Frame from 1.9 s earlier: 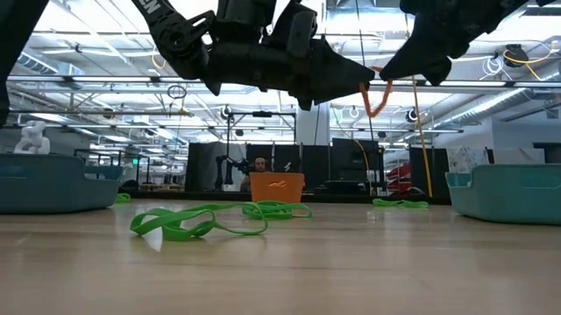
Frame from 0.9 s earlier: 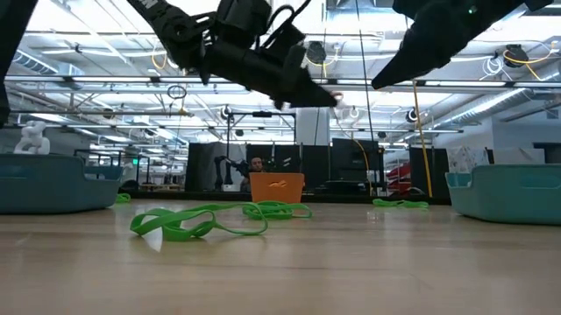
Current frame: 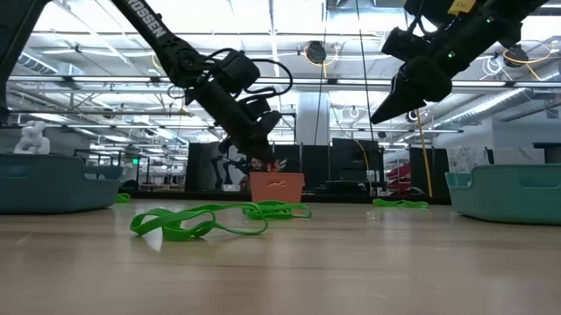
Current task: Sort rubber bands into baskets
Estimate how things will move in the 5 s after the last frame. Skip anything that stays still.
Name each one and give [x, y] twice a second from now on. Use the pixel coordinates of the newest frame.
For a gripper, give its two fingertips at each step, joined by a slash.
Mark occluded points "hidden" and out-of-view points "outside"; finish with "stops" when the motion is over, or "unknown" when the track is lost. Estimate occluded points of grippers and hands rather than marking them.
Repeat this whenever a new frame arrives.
green rubber band: [280, 210] [280, 210] [280, 210] [280, 210] [280, 210] [280, 210] [278, 197] [274, 186] [268, 200] [265, 209] [266, 208]
green rubber band: [267, 211] [267, 211] [267, 211] [267, 211] [267, 211] [267, 211] [269, 199] [268, 190] [262, 204] [258, 212] [258, 212]
robot's left gripper: [274, 163]/[275, 162] [269, 166]/[274, 165] [296, 129]/[298, 127] [295, 148]/[293, 146] [277, 194]/[277, 195] [270, 207]/[270, 208] [269, 207]/[269, 207] [284, 148]/[284, 148] [269, 179]/[268, 180] [254, 200]/[251, 202] [252, 205]/[247, 209]
robot's right gripper: [372, 122]/[371, 121] [371, 122]/[371, 121] [372, 121]/[371, 121] [370, 119]/[369, 119] [367, 115]/[366, 116] [368, 115]/[367, 117] [387, 133]/[384, 134] stops

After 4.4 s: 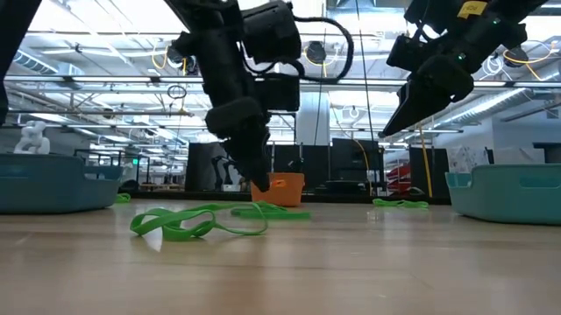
green rubber band: [265, 209] [266, 208] [273, 201] [305, 171] [366, 145] [451, 139] [490, 147] hidden hidden hidden hidden
robot's left gripper: [265, 189]/[264, 191] [248, 207]/[244, 210] [267, 201]/[258, 207] [272, 198]/[272, 198] [358, 142]/[358, 142] [464, 134]/[464, 134] [497, 142]/[497, 142] [492, 146]/[500, 148] [416, 159]/[421, 161] [249, 159]/[247, 159] [141, 168]/[140, 171]
robot's right gripper: [387, 133]/[384, 134] [386, 133]/[384, 134] [386, 133]/[384, 134] [386, 133]/[384, 134] [402, 126]/[399, 128] [453, 110]/[449, 115] [478, 116]/[479, 119] [478, 116]/[478, 120] [476, 116]/[476, 119] [466, 110]/[466, 114] [453, 104]/[453, 107]

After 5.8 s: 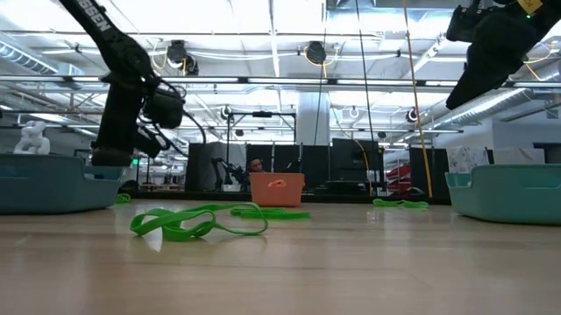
green rubber band: [118, 199] [120, 199] [121, 197] [128, 199] [126, 200] [126, 200] [130, 199] [170, 180] [294, 122] [418, 130] [440, 152]
robot's left gripper: [102, 187]/[101, 191] [99, 197]/[98, 200] [115, 172]/[115, 172] [180, 146]/[180, 146] [143, 175]/[143, 176] [132, 196]/[133, 201] [133, 204]/[134, 205] [180, 174]/[180, 174] [297, 96]/[297, 96] [415, 103]/[415, 103] [498, 134]/[498, 134]

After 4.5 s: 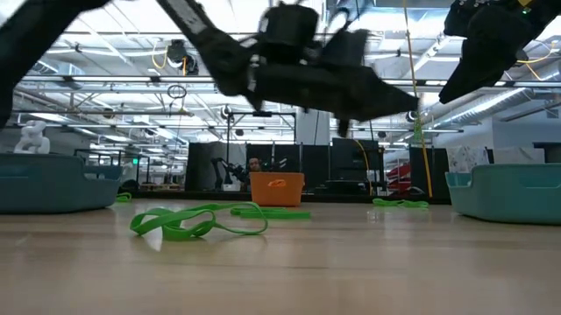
green rubber band: [418, 130] [440, 152] [462, 174] [464, 182] stops
robot's left gripper: [415, 103]/[415, 103] [498, 134]/[498, 134] [492, 155]/[498, 151] [447, 155]/[453, 152] [380, 160]/[384, 160] [387, 179]/[393, 178] [386, 153]/[391, 150] [286, 95]/[289, 93] [285, 94]/[287, 90] [294, 96]/[296, 92] [295, 95]/[298, 91]
robot's right gripper: [441, 98]/[441, 102] [442, 99]/[442, 103] [442, 99]/[442, 103] [442, 99]/[441, 102] [442, 99]/[441, 102] [439, 98]/[438, 101] [442, 105]/[444, 107] [436, 141]/[443, 140] [418, 186]/[425, 184] [411, 207]/[420, 205] [417, 199]/[417, 198]

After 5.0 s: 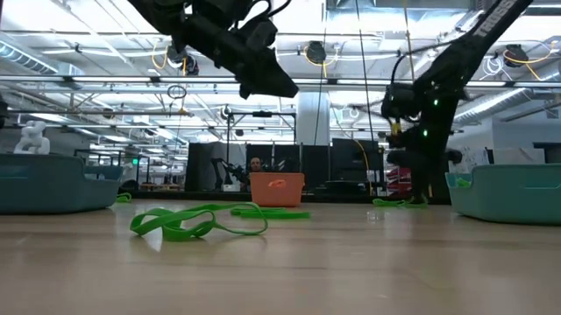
green rubber band: [413, 202] [376, 150] [368, 133] [364, 123] [363, 123] [362, 119] [390, 120] [443, 129] hidden hidden hidden
robot's left gripper: [295, 95]/[298, 91] [324, 102]/[327, 94] [355, 116]/[358, 107] [357, 118]/[360, 109] [356, 122]/[359, 113] [358, 118]/[358, 117] [363, 118]/[363, 118] [437, 118]/[437, 118] [496, 156]/[496, 155] [481, 173]/[490, 172] [392, 179]/[397, 175]
robot's right gripper: [417, 199]/[417, 198] [381, 142]/[381, 142] [369, 121]/[369, 121] [364, 114]/[364, 114] [363, 114]/[363, 114] [366, 114]/[366, 115] [394, 122]/[394, 127] [411, 103]/[414, 107] [415, 98]/[419, 103] [417, 99]/[420, 105] [420, 102]/[423, 107]

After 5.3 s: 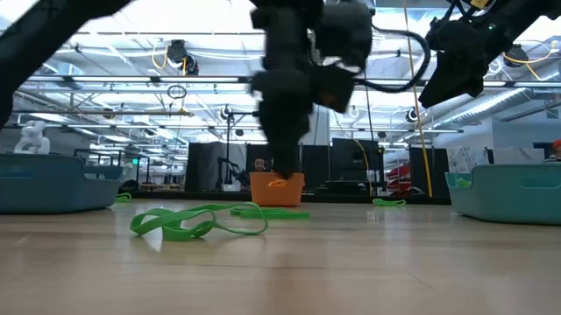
green rubber band: [205, 219] [205, 219] [205, 219] [205, 219] [232, 199] [296, 148] [385, 116] [469, 135] [491, 160] hidden hidden
green rubber band: [173, 225] [173, 225] [173, 225] [172, 225] [183, 224] [209, 222] [220, 221] stops
robot's left gripper: [287, 176]/[283, 174] [232, 151]/[223, 147] [246, 179]/[230, 173] [239, 229]/[221, 228] [242, 210]/[241, 210] [311, 118]/[311, 117] [404, 93]/[404, 93] [462, 115]/[463, 115] [490, 139]/[490, 139] [494, 144]/[497, 143] [481, 163]/[493, 161]
robot's right gripper: [420, 102]/[423, 107] [418, 99]/[420, 104] [413, 92]/[414, 98] [414, 90]/[415, 97] [412, 87]/[412, 94] [413, 88]/[413, 95] [414, 90]/[414, 96] [414, 96]/[415, 100] stops

